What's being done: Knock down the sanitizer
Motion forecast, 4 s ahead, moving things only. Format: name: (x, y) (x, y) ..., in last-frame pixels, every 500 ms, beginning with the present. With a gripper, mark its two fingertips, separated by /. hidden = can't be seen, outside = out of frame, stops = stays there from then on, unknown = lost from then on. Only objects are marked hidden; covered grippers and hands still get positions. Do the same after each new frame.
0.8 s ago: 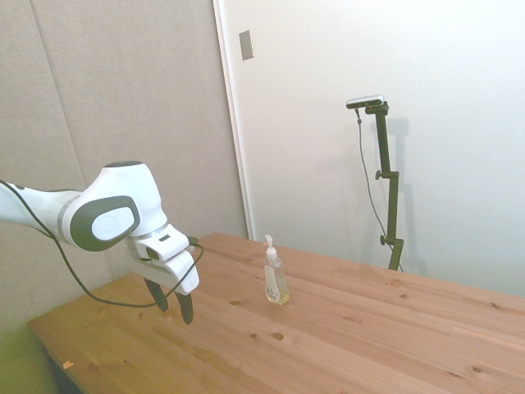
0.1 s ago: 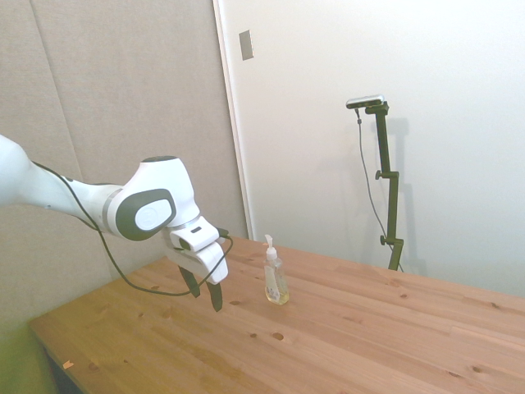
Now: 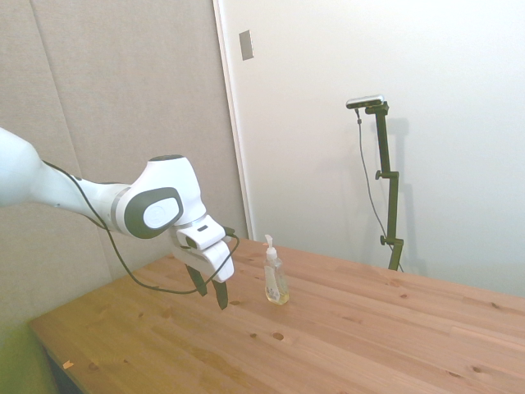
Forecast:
clear sanitizer pump bottle: (276, 277) (276, 277) (284, 278) (293, 278) (300, 278) stops
gripper: (223, 303)/(204, 291) (247, 294)/(233, 285) (263, 282)/(259, 280) (276, 273)/(276, 273) (289, 263)/(289, 263) (298, 259)/(298, 259) (296, 260)/(295, 260) (281, 267)/(275, 263) (265, 279)/(252, 269)

